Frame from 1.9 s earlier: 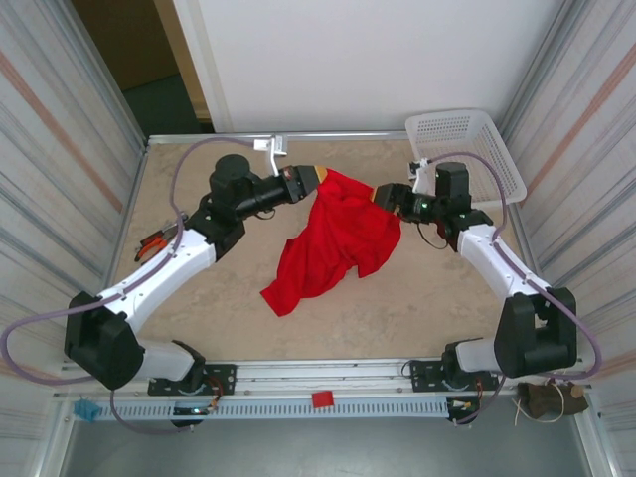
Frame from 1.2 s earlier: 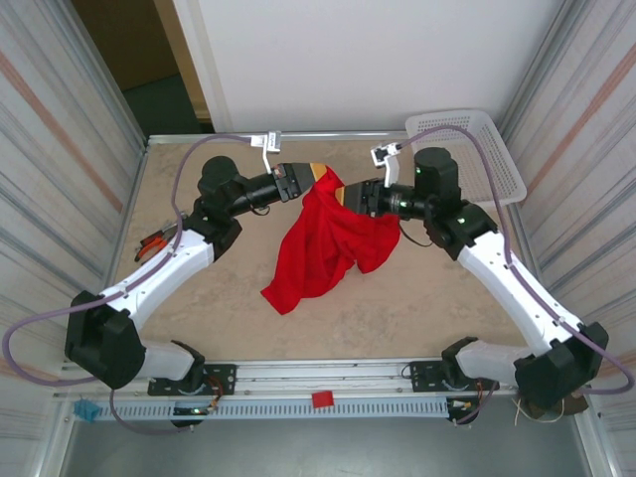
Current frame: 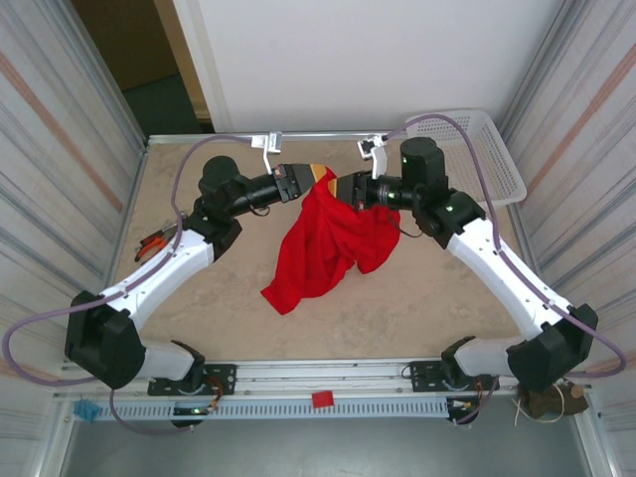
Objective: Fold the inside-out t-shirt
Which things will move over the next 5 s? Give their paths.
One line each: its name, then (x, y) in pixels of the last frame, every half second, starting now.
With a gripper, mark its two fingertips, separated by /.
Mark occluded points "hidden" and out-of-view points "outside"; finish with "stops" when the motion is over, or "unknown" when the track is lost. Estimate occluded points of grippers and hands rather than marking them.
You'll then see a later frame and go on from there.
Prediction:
red t-shirt: (333, 237) (338, 230) stops
robot's left gripper: (324, 171)/(324, 171) (312, 189)/(326, 192) (305, 187)/(319, 189) (319, 210)/(341, 219) (342, 201)/(352, 204) (320, 188)/(320, 188) (318, 188)/(318, 188) (312, 185)/(312, 185) (279, 190)/(291, 186) (294, 173)/(311, 177) (311, 190)/(326, 184)
robot's right gripper: (331, 184)/(331, 184) (351, 127)/(351, 127) (355, 149)/(355, 149) (342, 165)/(342, 165) (338, 163)/(338, 163) (347, 142)/(357, 145) (347, 180)/(362, 182) (336, 187)/(336, 187) (343, 172)/(343, 172) stops

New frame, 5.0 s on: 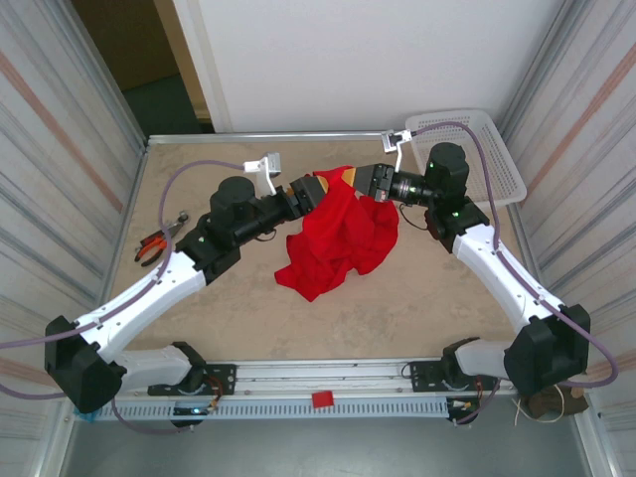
red t-shirt: (339, 230) (340, 231) (338, 231) (336, 223) (334, 223) (332, 224) (332, 224) (335, 227) (336, 229) (332, 232) (325, 239)
robot's left gripper: (310, 190)/(326, 184) (320, 186)/(334, 177) (328, 171)/(333, 166) (325, 132)/(325, 132) (320, 125)/(320, 125) (315, 142)/(315, 142) (314, 140)/(314, 140) (283, 141)/(294, 127) (301, 168)/(315, 173) (356, 194)/(356, 194) (289, 169)/(289, 169)
robot's right gripper: (344, 173)/(344, 173) (344, 174)/(344, 174) (344, 177)/(344, 177) (363, 166)/(371, 169) (373, 186)/(386, 191) (315, 206)/(331, 199) (315, 195)/(315, 195) (340, 176)/(340, 176) (342, 172)/(342, 172) (353, 150)/(353, 150) (329, 105)/(341, 103)

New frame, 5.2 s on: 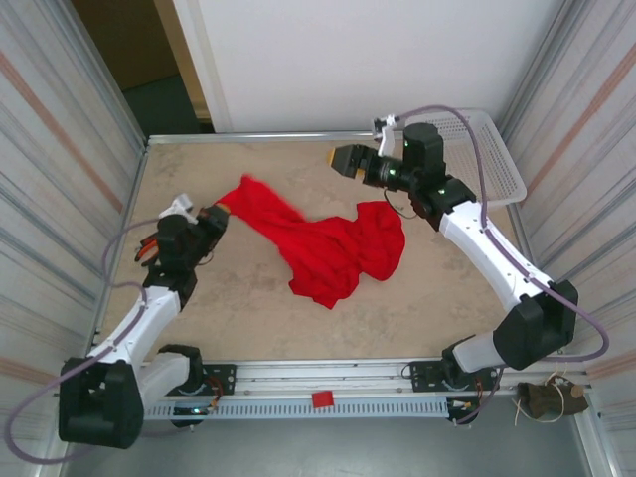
red t-shirt: (322, 241) (313, 246) (304, 251) (324, 218) (372, 166) (382, 185) (393, 204) (395, 187) (382, 167) (303, 134) (302, 171)
robot's left gripper: (227, 208)/(227, 208) (235, 193)/(251, 180) (289, 227)/(309, 220) (289, 165)/(289, 165) (221, 101)/(221, 101) (286, 194)/(307, 196) (342, 219)/(361, 230) (360, 203)/(376, 213) (297, 105)/(298, 105) (231, 51)/(231, 51) (267, 41)/(267, 41)
robot's right gripper: (329, 156)/(345, 161) (360, 229)/(380, 237) (354, 246)/(361, 248) (380, 146)/(380, 146) (431, 95)/(431, 95) (414, 117)/(414, 117) (416, 122)/(416, 122) (422, 123)/(422, 123) (450, 67)/(450, 67) (422, 126)/(422, 126) (361, 184)/(361, 184)

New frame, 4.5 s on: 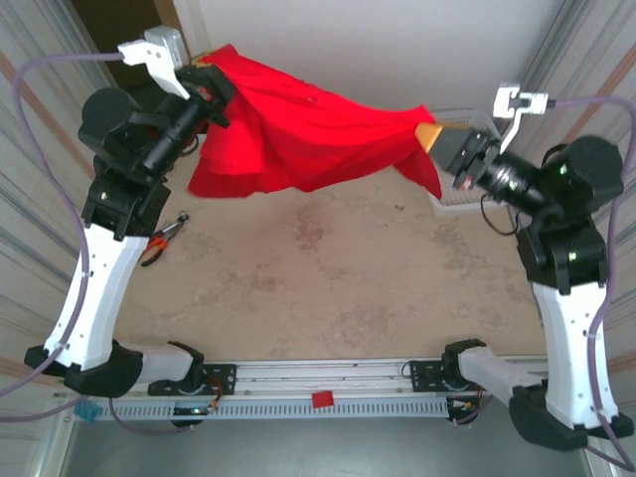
red t-shirt: (303, 134) (302, 171) (334, 213) (339, 219) (339, 219) (339, 219) (339, 219) (333, 209) (326, 197) (323, 202) (326, 232)
robot's left gripper: (232, 52)/(232, 52) (265, 41)/(265, 41) (307, 115)/(324, 112) (257, 181)/(279, 177) (270, 222)/(290, 218) (267, 162)/(274, 160) (262, 239)/(281, 236) (271, 261)/(288, 259) (265, 174)/(266, 174) (252, 162)/(262, 163) (260, 237)/(278, 239)
robot's right gripper: (423, 124)/(423, 124) (359, 184)/(359, 184) (398, 199)/(402, 203) (387, 217)/(408, 225) (388, 254)/(411, 263) (384, 262)/(406, 270) (369, 276)/(391, 282) (371, 279)/(386, 283) (393, 193)/(393, 193) (403, 187)/(403, 187) (396, 209)/(396, 209)

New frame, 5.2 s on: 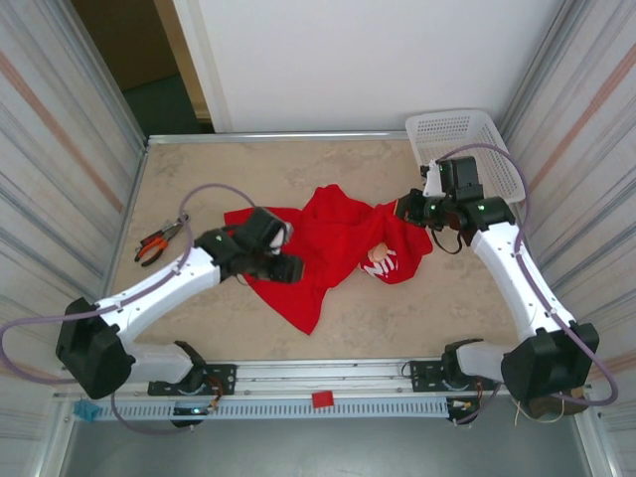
red t-shirt: (327, 244) (325, 244) (325, 244) (319, 241) (314, 241) (312, 241) (317, 242) (319, 242) (316, 242) (318, 231) (322, 211)
robot's left gripper: (279, 270)/(299, 273) (302, 316)/(321, 329) (306, 320)/(306, 320) (229, 243)/(229, 243) (219, 253)/(220, 253) (220, 253)/(220, 253) (217, 247)/(217, 247) (227, 247)/(227, 247) (226, 246)/(226, 246) (226, 245)/(226, 245) (200, 167)/(200, 167)
robot's right gripper: (397, 209)/(397, 209) (397, 214)/(397, 214) (401, 212)/(401, 212) (358, 246)/(374, 249) (368, 271)/(382, 273) (362, 278)/(363, 278) (375, 246)/(375, 246) (379, 234)/(391, 239) (374, 251)/(392, 256) (380, 251)/(384, 252) (433, 138)/(433, 138)

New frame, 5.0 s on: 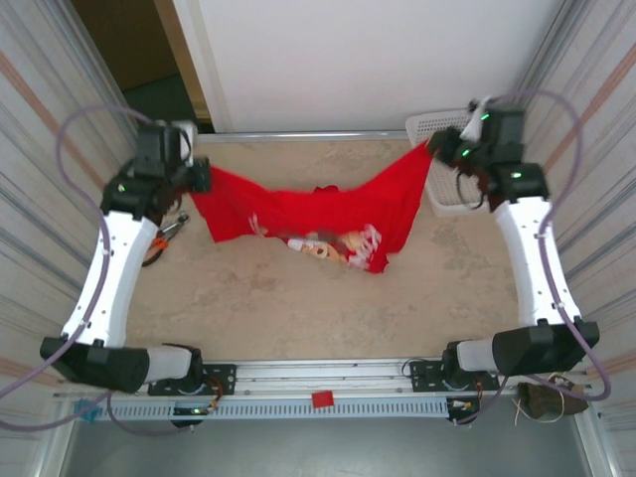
red t-shirt: (322, 211) (331, 137) (333, 154) (329, 163) (325, 170) (320, 177) (322, 183) (324, 177) (329, 139) (336, 171) (318, 149)
robot's left gripper: (201, 170)/(201, 170) (173, 91)/(173, 91) (128, 75)/(128, 75) (190, 84)/(190, 84) (157, 36)/(157, 36) (214, 210)/(214, 210) (222, 261)/(222, 261) (219, 152)/(219, 152) (181, 96)/(181, 96) (139, 55)/(139, 55) (177, 56)/(177, 56)
robot's right gripper: (431, 141)/(431, 141) (513, 60)/(513, 60) (554, 24)/(554, 24) (439, 20)/(439, 20) (477, 2)/(477, 2) (410, 218)/(410, 218) (419, 276)/(419, 276) (410, 158)/(410, 158) (499, 58)/(499, 58) (539, 20)/(539, 20) (458, 13)/(458, 13)

